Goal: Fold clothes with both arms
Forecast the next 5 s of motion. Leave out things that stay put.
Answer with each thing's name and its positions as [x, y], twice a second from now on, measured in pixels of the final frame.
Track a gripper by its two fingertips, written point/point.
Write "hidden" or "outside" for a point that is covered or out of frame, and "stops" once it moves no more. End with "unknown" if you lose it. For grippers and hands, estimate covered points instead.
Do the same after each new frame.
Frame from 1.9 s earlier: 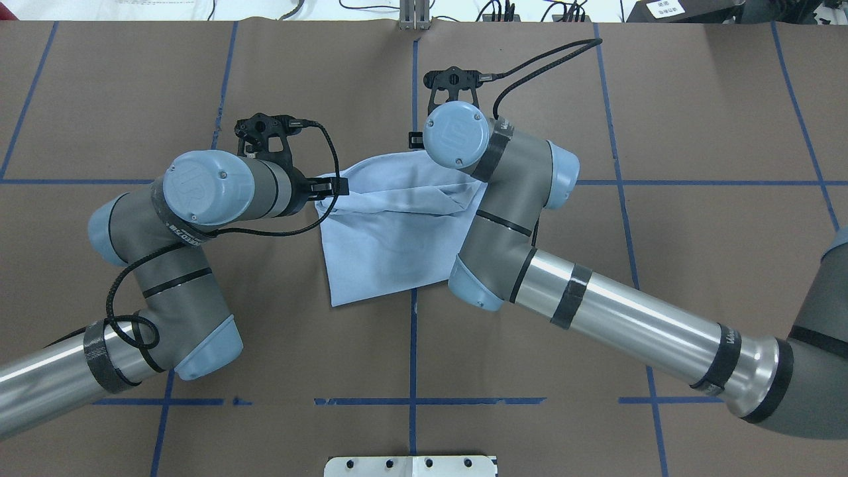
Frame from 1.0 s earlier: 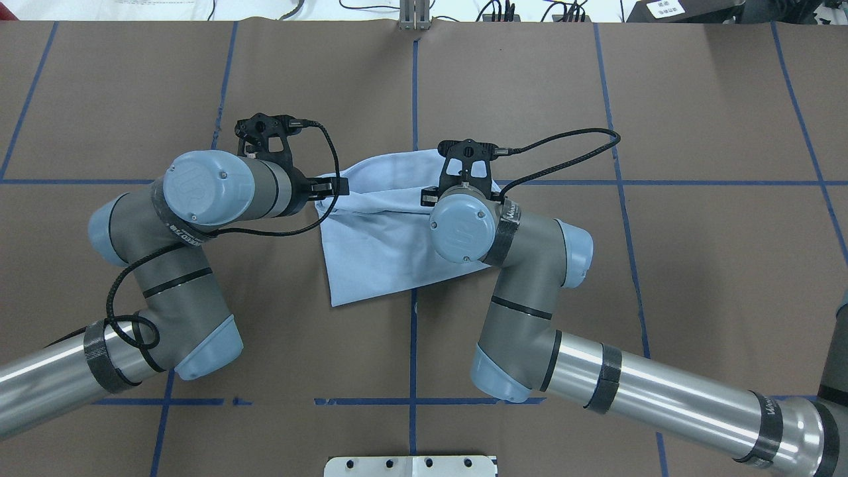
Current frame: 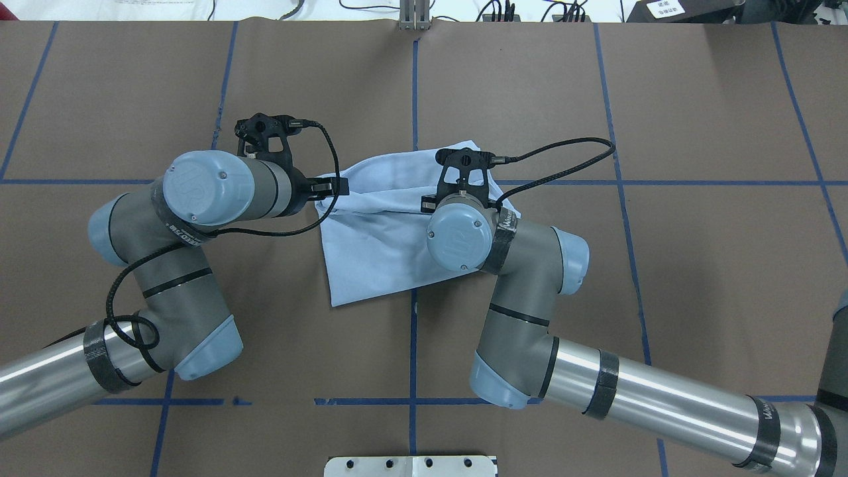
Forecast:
robot's left gripper: [291, 193]/[339, 189] [291, 193]/[339, 189] [292, 193]/[340, 189] [292, 193]/[340, 189] [298, 207]/[346, 201] [314, 217]/[361, 212] [314, 210]/[360, 205] [296, 167]/[340, 161] [272, 121]/[317, 117] [304, 166]/[349, 157] [330, 191]/[352, 183]
robot's right gripper: [453, 199]/[471, 200] [464, 196]/[464, 196] [474, 162]/[474, 162] [467, 151]/[474, 152] [444, 132]/[487, 135] [448, 130]/[496, 133] [452, 132]/[500, 135] [456, 134]/[504, 137] [445, 135]/[495, 139] [446, 144]/[495, 147] [449, 146]/[498, 149]

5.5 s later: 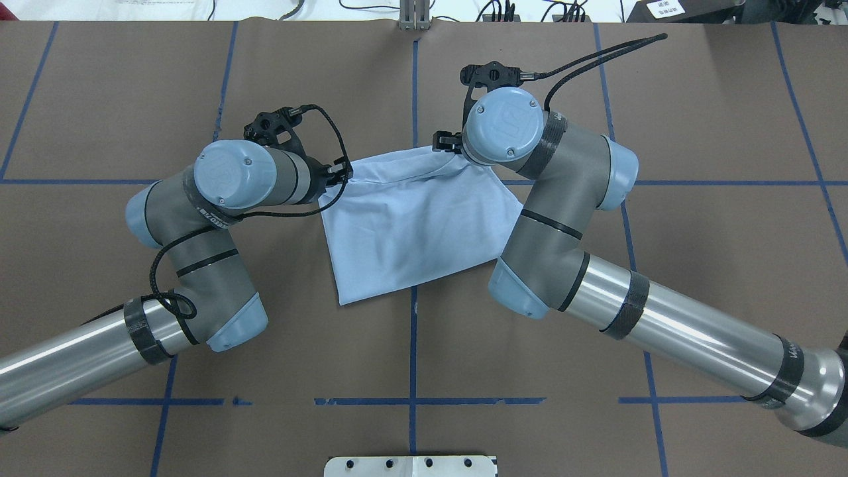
light blue shirt: [416, 220] [416, 220] [416, 220] [416, 220] [415, 220] [409, 218] [397, 210] [384, 200] [378, 196] stops
robot's left gripper: [325, 186]/[344, 177] [311, 179]/[331, 170] [312, 182]/[331, 173] [316, 181]/[335, 173] [325, 183]/[329, 182] [314, 176]/[315, 176] [286, 156]/[286, 156] [285, 131]/[295, 130] [258, 138]/[300, 138] [157, 143]/[211, 155] outside/[11, 152]
robot's right gripper: [452, 147]/[500, 150] [454, 149]/[503, 151] [455, 149]/[504, 152] [455, 149]/[504, 152] [455, 149]/[503, 151] [454, 149]/[503, 152] [455, 149]/[504, 152] [456, 149]/[504, 152] [477, 137]/[526, 138] [624, 101]/[676, 90] [827, 125]/outside

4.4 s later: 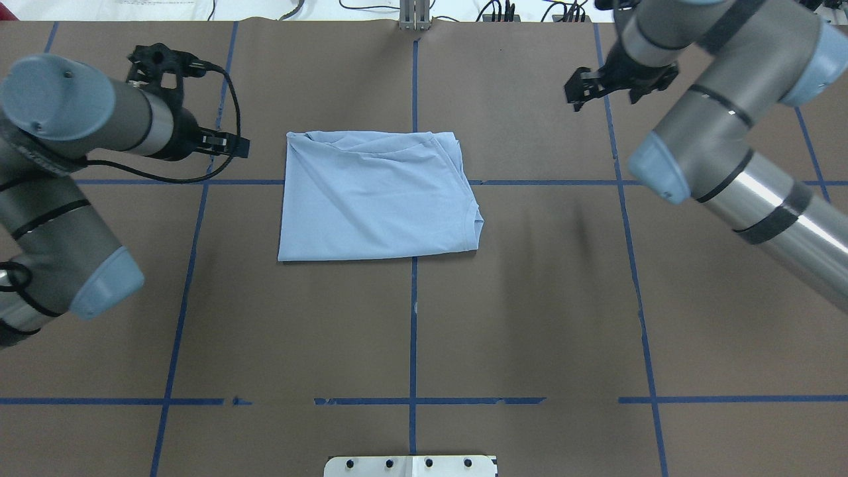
robot's left gripper: [186, 142]/[237, 152] outside/[55, 154] outside outside outside outside outside stops
robot's right gripper: [584, 107]/[636, 99] [792, 111]/[845, 94] outside outside stops

